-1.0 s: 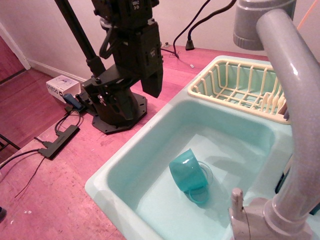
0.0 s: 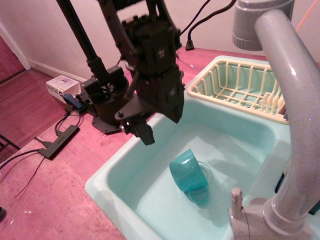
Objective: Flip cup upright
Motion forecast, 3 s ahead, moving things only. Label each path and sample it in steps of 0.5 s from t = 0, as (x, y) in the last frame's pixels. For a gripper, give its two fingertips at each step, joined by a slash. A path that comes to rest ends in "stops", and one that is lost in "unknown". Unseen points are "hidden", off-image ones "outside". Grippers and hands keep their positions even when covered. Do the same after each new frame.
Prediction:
translucent teal cup: (189, 173) (189, 173) (189, 173) (193, 174) (187, 171) (184, 173) (177, 182)
black robot gripper: (150, 143)/(177, 122) (156, 149)/(185, 131) (169, 145)/(198, 129) (175, 162)/(205, 147) (161, 176)/(193, 164) (151, 187)/(185, 174) (158, 195)/(197, 180)

